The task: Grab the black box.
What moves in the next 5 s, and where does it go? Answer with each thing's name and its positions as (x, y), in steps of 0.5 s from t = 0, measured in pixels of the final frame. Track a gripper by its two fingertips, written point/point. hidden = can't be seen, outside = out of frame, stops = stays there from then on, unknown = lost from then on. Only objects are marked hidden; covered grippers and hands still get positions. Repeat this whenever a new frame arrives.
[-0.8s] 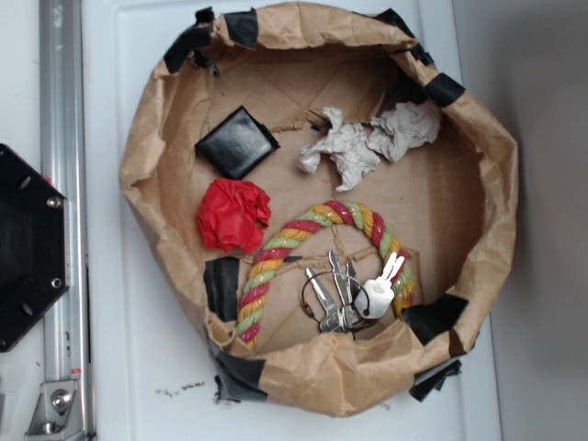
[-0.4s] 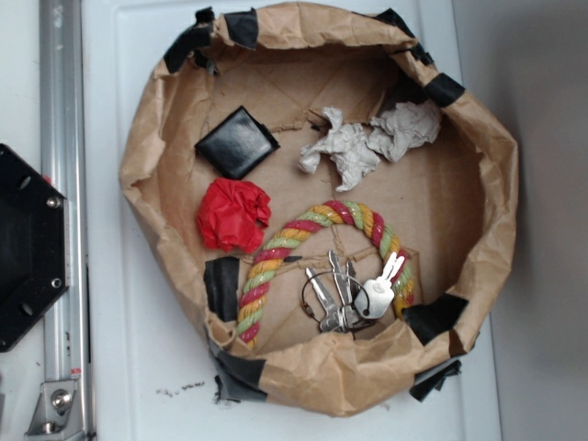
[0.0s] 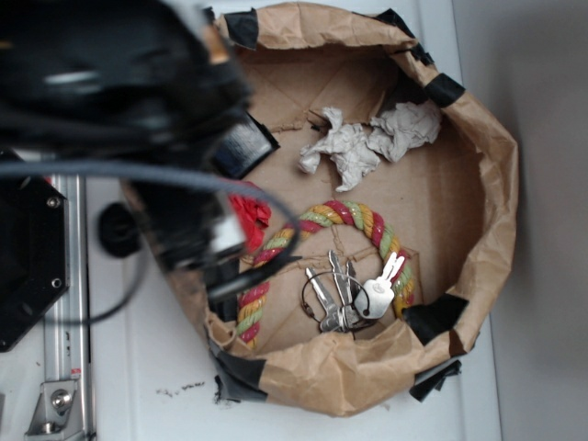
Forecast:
robot gripper: (188, 230)/(156, 83) (246, 201)/(214, 97) (266, 179)/(232, 106) (250, 175)/(214, 108) (248, 175)/(211, 110) (241, 176)/(206, 110) (230, 178)/(197, 110) (234, 178)/(201, 111) (249, 175)/(215, 112) (255, 168)/(227, 120) (290, 153)/(269, 105)

